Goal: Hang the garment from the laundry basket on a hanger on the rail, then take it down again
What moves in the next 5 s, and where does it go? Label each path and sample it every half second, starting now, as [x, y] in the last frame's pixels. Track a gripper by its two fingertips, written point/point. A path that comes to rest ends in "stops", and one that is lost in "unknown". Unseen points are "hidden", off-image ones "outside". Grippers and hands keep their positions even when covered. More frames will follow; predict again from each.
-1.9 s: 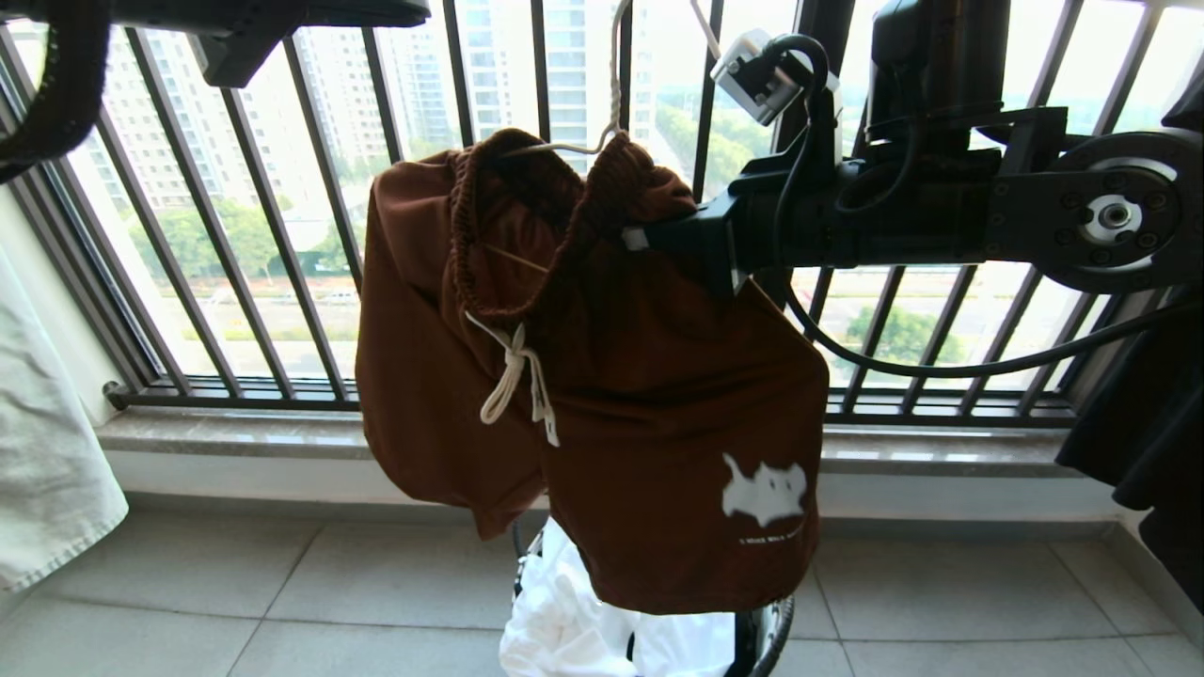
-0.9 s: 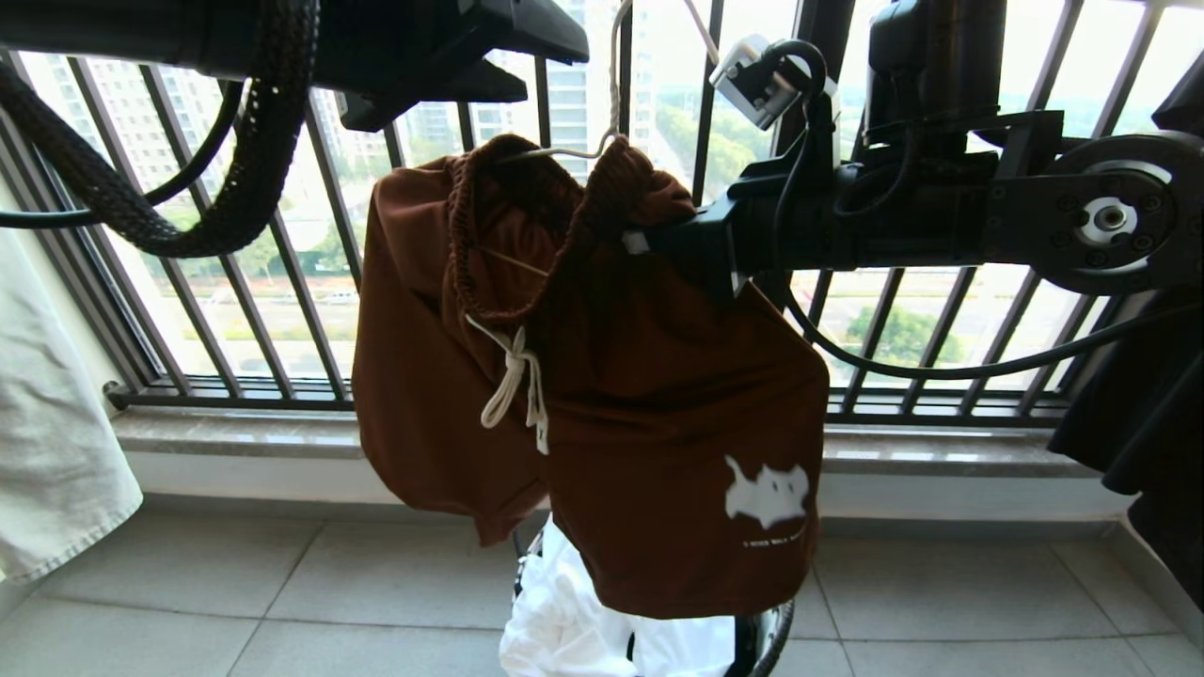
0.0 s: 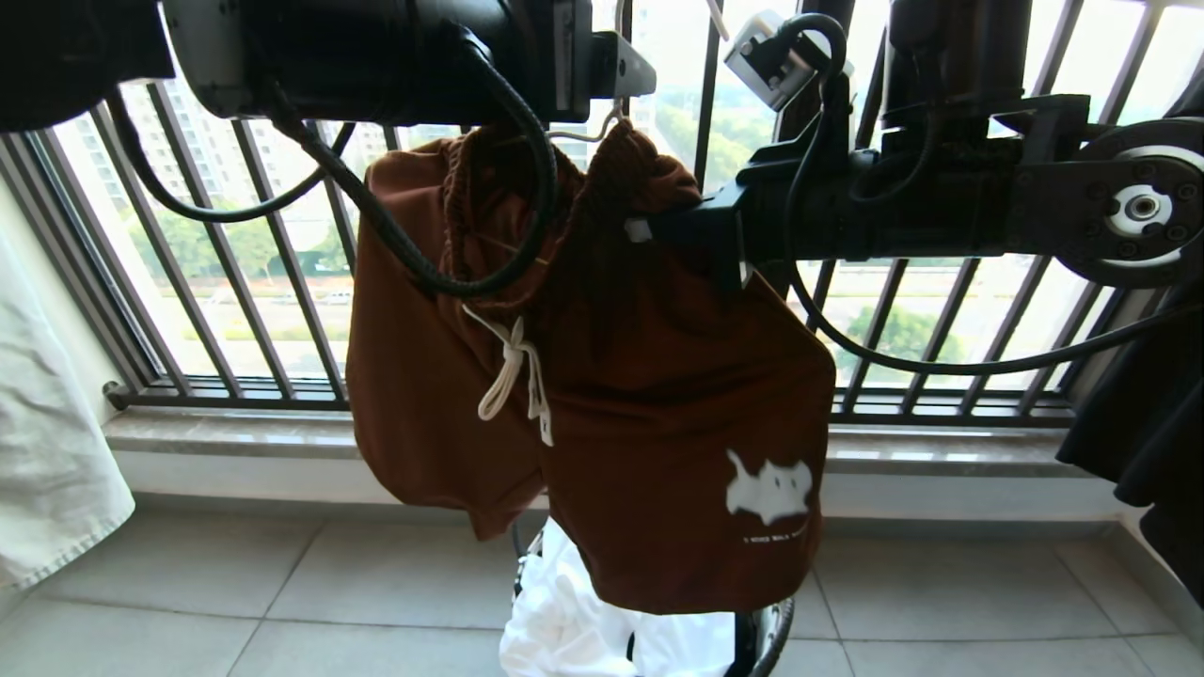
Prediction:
brown drawstring shorts: [595, 370] [590, 369] [586, 371] [587, 381] [589, 380] [566, 366] [564, 369] [533, 360] [494, 351] stops
white wire hanger: [600, 197] [595, 194] [589, 195] [585, 197] [583, 196] [562, 185] [559, 188] [527, 174] [477, 170] stops
robot's left gripper: [542, 77]/[659, 73] [545, 79]/[667, 77] [560, 77]/[654, 74] [600, 72]/[609, 72] [597, 67]/[606, 67] [593, 50]/[602, 49] [579, 51]/[588, 50] [544, 35]/[552, 34] [488, 24]/[496, 22] [470, 23]/[478, 20] [450, 12]/[459, 8]
robot's right gripper: [636, 219]/[640, 216] [631, 218]/[635, 214] [627, 220]/[631, 216] [624, 215]/[628, 211] [624, 217]/[628, 213] [611, 232]/[640, 206] [609, 256]/[657, 212] [634, 244]/[688, 195] [664, 192]/[721, 143] [726, 164]/[741, 156] [747, 180]/[748, 179]

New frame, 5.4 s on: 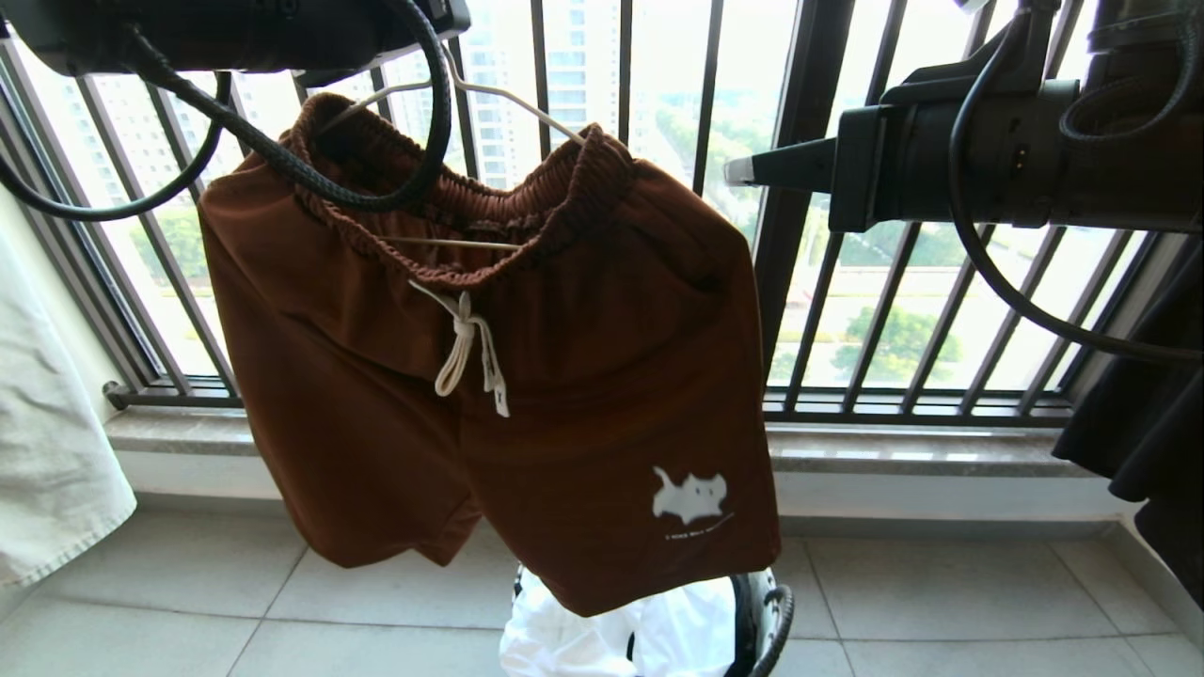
brown drawstring shorts: [493, 352] [493, 354] [492, 357] [497, 365] [518, 376] [520, 381] [517, 385] [522, 393] [537, 400] [547, 399] [557, 399]
white wire hanger: [468, 162] [467, 163] [467, 167] [472, 177] [492, 189] [494, 192] [493, 196] [500, 204] [505, 208] [512, 206] [524, 207]
robot's left gripper: [454, 12]/[463, 8] [455, 13]/[463, 9] [455, 11]/[464, 7] [467, 27]/[476, 23] [492, 37]/[500, 34] [500, 37]/[509, 33] [495, 36]/[503, 32] [499, 43]/[508, 39] [478, 54]/[534, 31] [442, 84]/[543, 47] [263, 61]/[366, 9]
robot's right gripper: [736, 169]/[737, 169] [726, 162]/[727, 161] [718, 150]/[719, 150] [679, 186]/[713, 164] [635, 236]/[678, 187] [595, 262]/[644, 202] [589, 259]/[618, 224] [599, 244]/[604, 239] [601, 242]/[605, 236] [606, 239]/[611, 233] [616, 242]/[620, 237]

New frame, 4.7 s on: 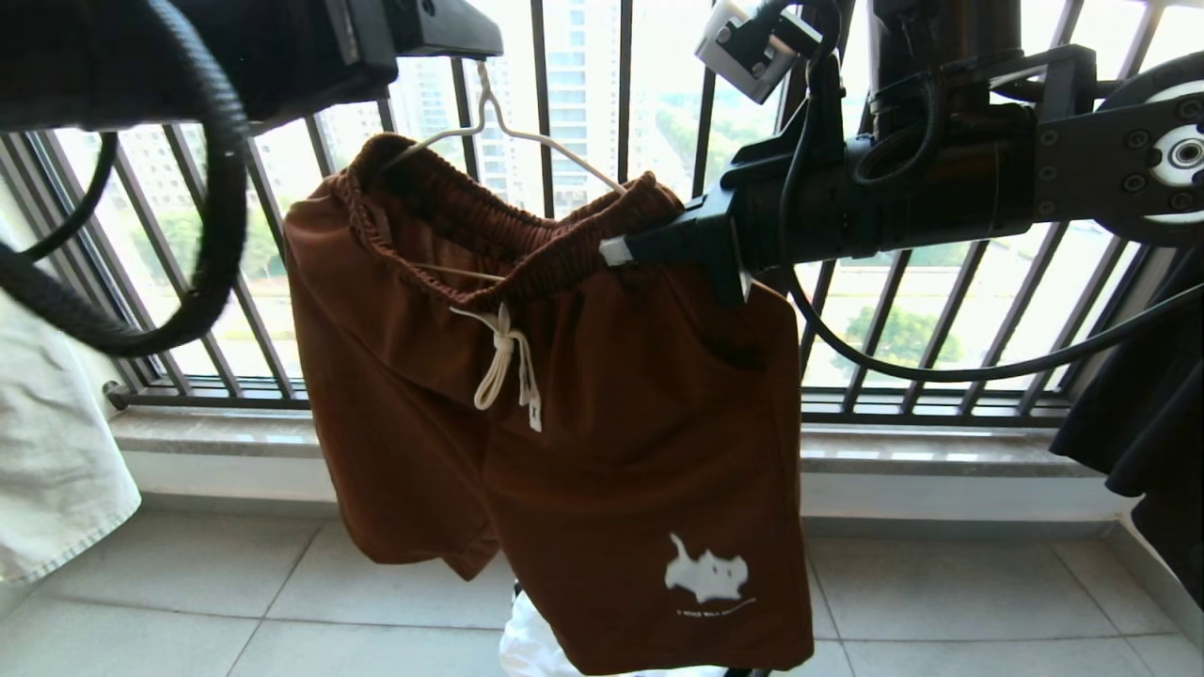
brown drawstring shorts: [551, 399] [566, 401] [584, 404] [593, 406] [593, 412] [593, 420] [586, 424] [579, 424] stops
white wire hanger: [515, 205] [534, 206] [557, 207] [575, 213] [580, 218] [580, 228] [572, 234] stops
robot's left gripper: [380, 77]/[494, 29] [230, 96]/[293, 70] [231, 120]/[234, 120] [288, 224]/[289, 226] [281, 205]/[289, 238] [302, 188]/[312, 273] [325, 153]/[336, 261] [387, 192]/[383, 291] [429, 204]/[422, 294] [456, 212]/[450, 298] [461, 226]/[457, 283]
robot's right gripper: [610, 240]/[615, 234] [621, 242]/[626, 237] [665, 254]/[667, 249] [698, 247]/[698, 242] [705, 261]/[704, 256] [709, 267]/[708, 261] [701, 279]/[700, 273] [704, 269]/[703, 263] stops

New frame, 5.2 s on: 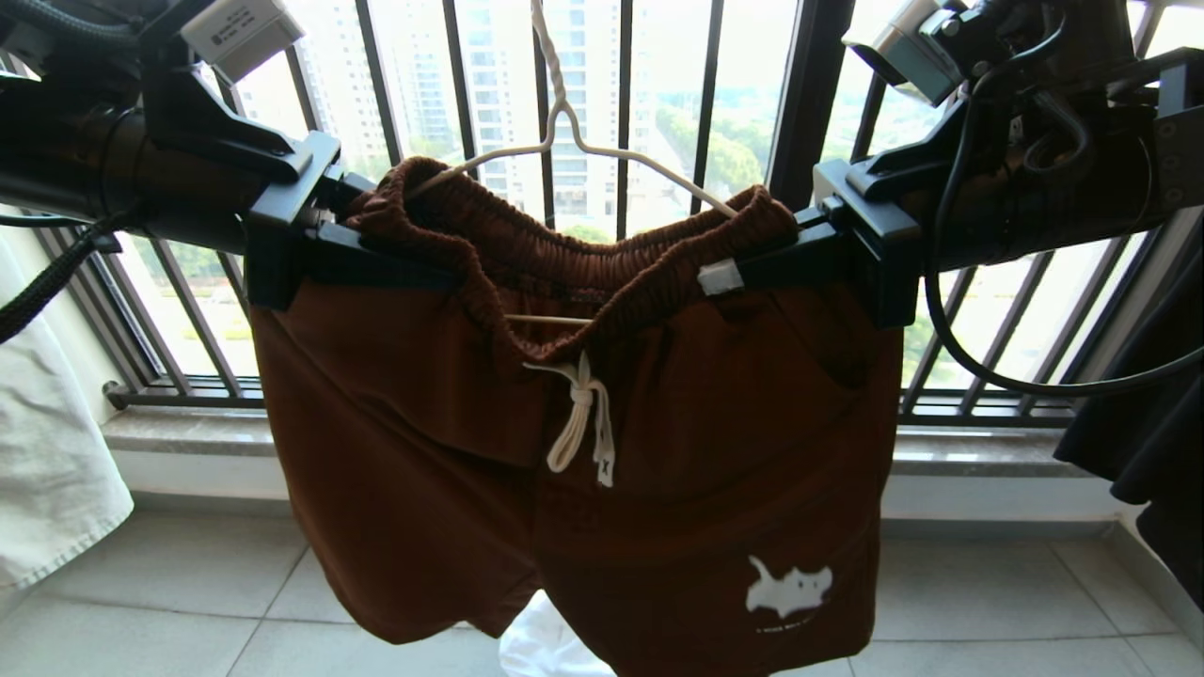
brown drawstring shorts: [578, 418] [573, 425] [572, 422] [576, 421] [577, 411] [561, 395] [487, 384] [415, 398] [356, 404] [313, 369] [323, 396]
white wire hanger: [568, 226] [568, 233] [570, 233] [579, 236] [580, 226] [570, 209] [515, 189] [441, 185] [362, 182] [299, 147] [294, 170]
robot's left gripper: [461, 234]/[458, 274] [463, 250]/[462, 260] [465, 250]/[464, 260] [467, 248]/[466, 257] [475, 236]/[474, 244] [471, 222]/[472, 228] [427, 204]/[429, 208] [350, 210]/[351, 213] [268, 216]/[269, 217] [165, 208]/[154, 207] [134, 282]/[119, 285]
robot's right gripper: [707, 264]/[706, 258] [705, 266]/[704, 259] [705, 266]/[704, 259] [710, 288]/[702, 240] [728, 288]/[716, 222] [817, 196]/[789, 153] [898, 107]/[900, 120] [930, 242]/[931, 242] [992, 320]/[993, 320] [1034, 360]/[1036, 359] [1047, 385]/[1048, 385]

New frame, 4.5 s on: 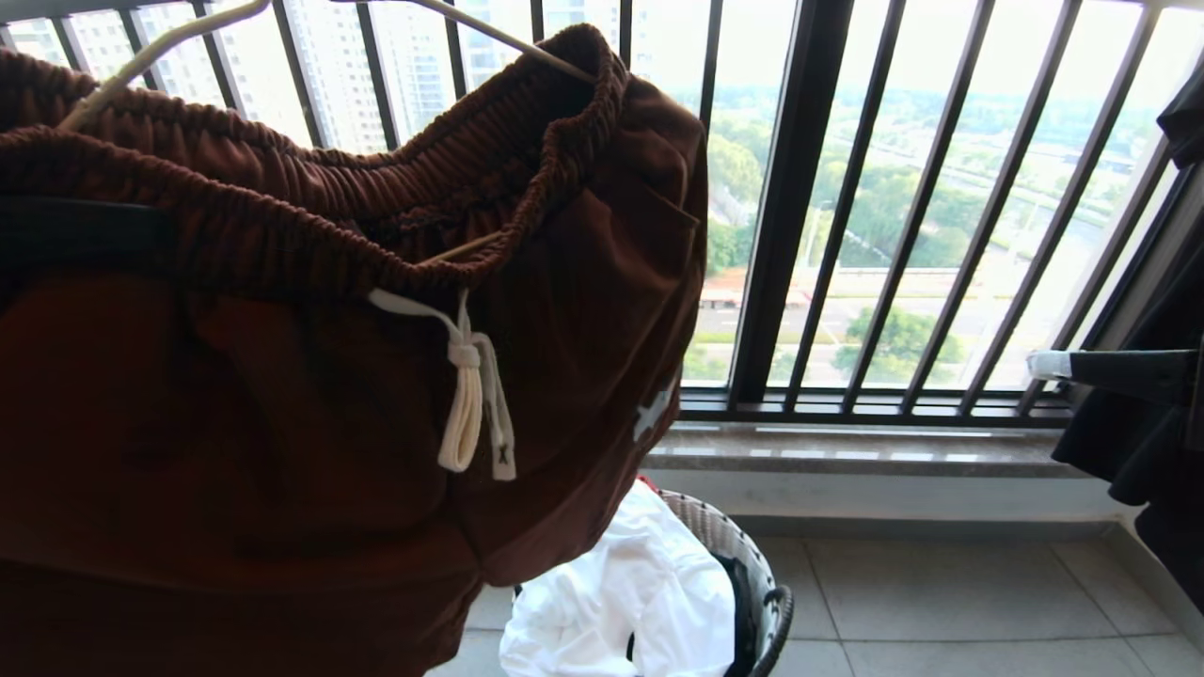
brown drawstring shorts: [310, 367] [324, 398] [337, 428] [361, 471] [367, 508] [360, 524] [352, 532] [342, 536] [332, 540] [349, 531] [340, 515]
white wire hanger: [295, 145] [294, 172] [292, 199] [272, 237] [278, 283] [291, 308] [304, 324] [319, 336] [325, 345] [341, 332] [343, 317]
robot's left gripper: [159, 212]/[148, 210] [132, 283]/[116, 286] [91, 297]/[71, 303] [43, 364]/[12, 378] [37, 439]/[3, 460] [122, 400]/[101, 413] [124, 431]/[104, 447] [137, 438]/[120, 452] [164, 444]/[150, 457] [185, 417]/[172, 431] [219, 392]/[215, 399]
robot's right gripper: [1036, 361]/[1038, 360] [1047, 384]/[1048, 383] [1049, 386]/[1051, 386] [1049, 395]/[1051, 394] [1050, 411]/[1051, 411] [1046, 422]/[1047, 421] [1052, 438]/[1054, 437] [1061, 437]/[1062, 437] [1070, 425]/[1071, 425] [1103, 324]/[1104, 324] [1058, 313]/[1059, 313]

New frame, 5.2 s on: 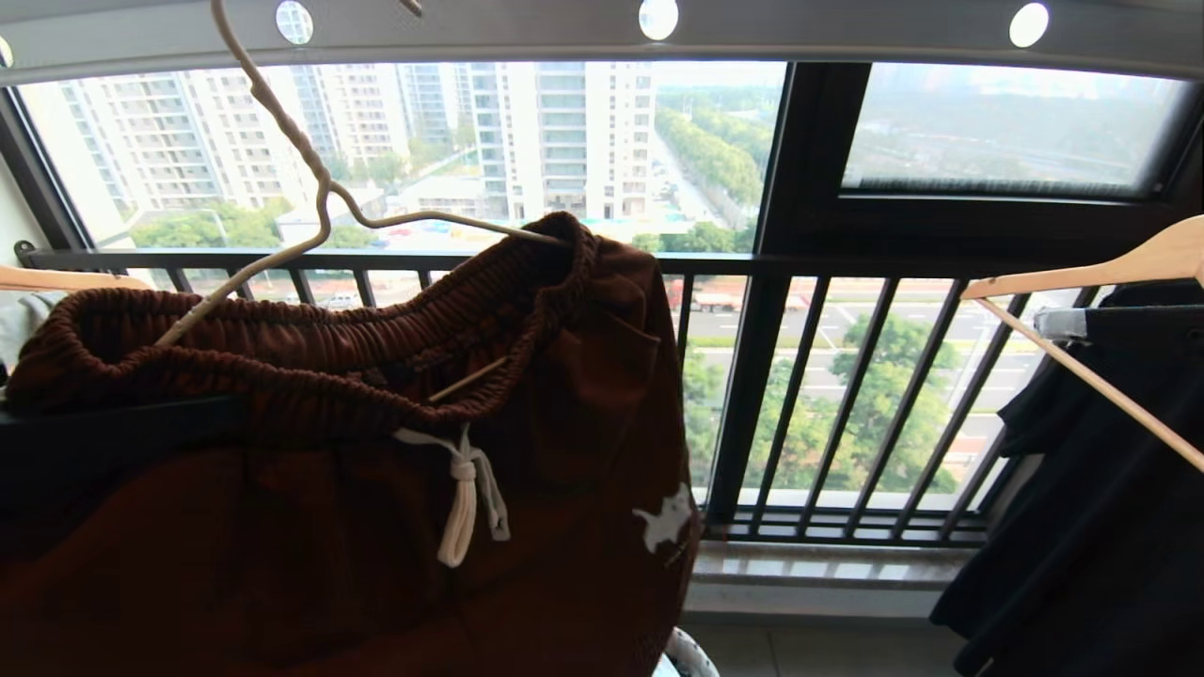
brown drawstring shorts: [329, 508] [285, 513] [354, 490] [431, 465] [508, 440] [527, 450] [538, 451] [555, 454] [558, 464] [565, 469] [591, 466]
white wire hanger: [340, 312] [296, 321] [375, 299] [462, 274] [549, 250] [565, 258] [577, 265] [595, 272] [604, 281] [616, 287] [630, 284]
robot's left gripper: [229, 386]/[229, 392] [193, 432]/[193, 440] [319, 400]/[321, 409] [441, 304]/[449, 307] [493, 285]/[503, 289] [503, 283]/[513, 287] [529, 290]/[539, 294] [544, 295]/[554, 299] [538, 296]/[557, 304] [514, 280]/[580, 308] [460, 254]/[540, 284]
robot's right gripper: [1042, 319]/[1043, 319] [1024, 325]/[1025, 325] [1018, 328]/[1018, 328] [998, 332]/[999, 332] stops

